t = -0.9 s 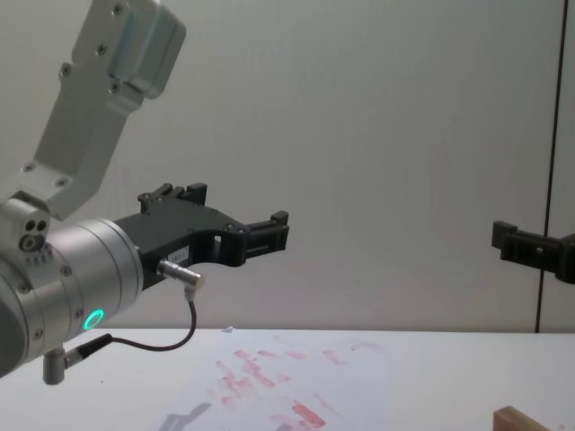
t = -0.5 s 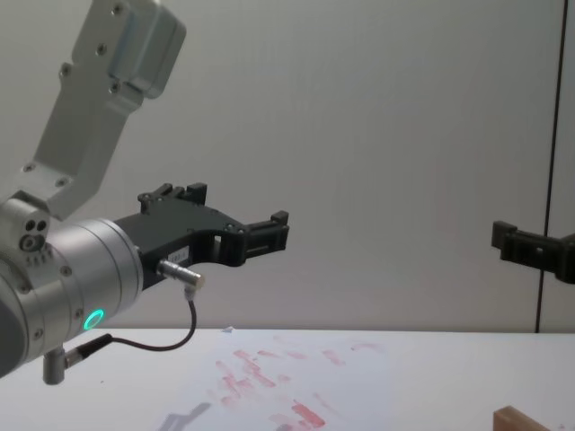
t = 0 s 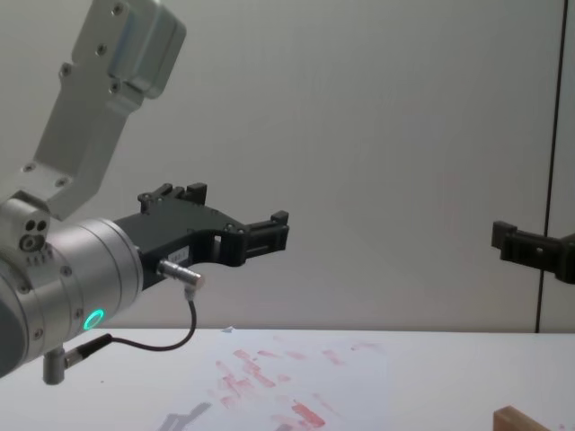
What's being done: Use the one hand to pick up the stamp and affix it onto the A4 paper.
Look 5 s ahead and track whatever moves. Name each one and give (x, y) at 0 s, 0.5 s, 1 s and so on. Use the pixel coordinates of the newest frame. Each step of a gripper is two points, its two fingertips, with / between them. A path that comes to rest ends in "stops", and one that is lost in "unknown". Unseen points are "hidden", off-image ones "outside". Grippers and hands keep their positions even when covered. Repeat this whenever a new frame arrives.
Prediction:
wooden block stamp: (519, 429) (519, 429) (519, 429) (519, 429) (519, 429) (519, 429) (519, 429) (520, 429) (513, 418) (466, 365) (389, 330)
robot's right gripper: (493, 235)/(573, 221) (495, 236)/(573, 221) (549, 278)/outside outside outside outside outside/(558, 412) outside/(534, 418) outside/(522, 425) (465, 369)/(482, 362) (363, 314)/(380, 308)

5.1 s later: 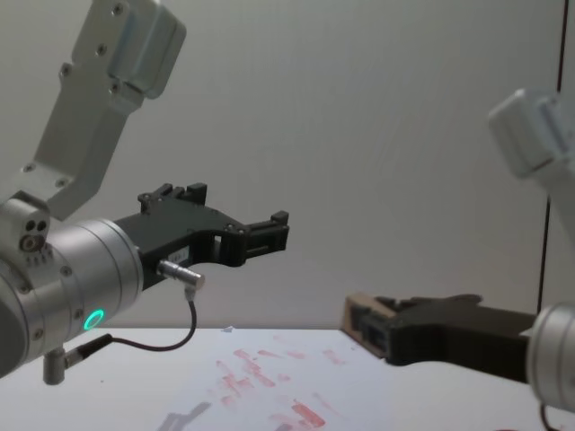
wooden block stamp: (370, 325) (345, 374) (323, 416) (325, 429) (337, 429) (330, 427) (356, 317) (474, 323) (532, 355) (531, 381) (531, 402)
white A4 paper with red marks: (284, 388) (284, 388) (284, 388) (286, 388) (302, 392) (296, 382) stops
robot's right gripper: (349, 318)/(365, 312) (325, 367)/(340, 358) (308, 416)/(323, 407) outside outside outside/(331, 429) (338, 313)/(355, 309) (459, 315)/(476, 311) (516, 348)/(532, 343) (522, 379)/(538, 372) (512, 401)/(529, 394)

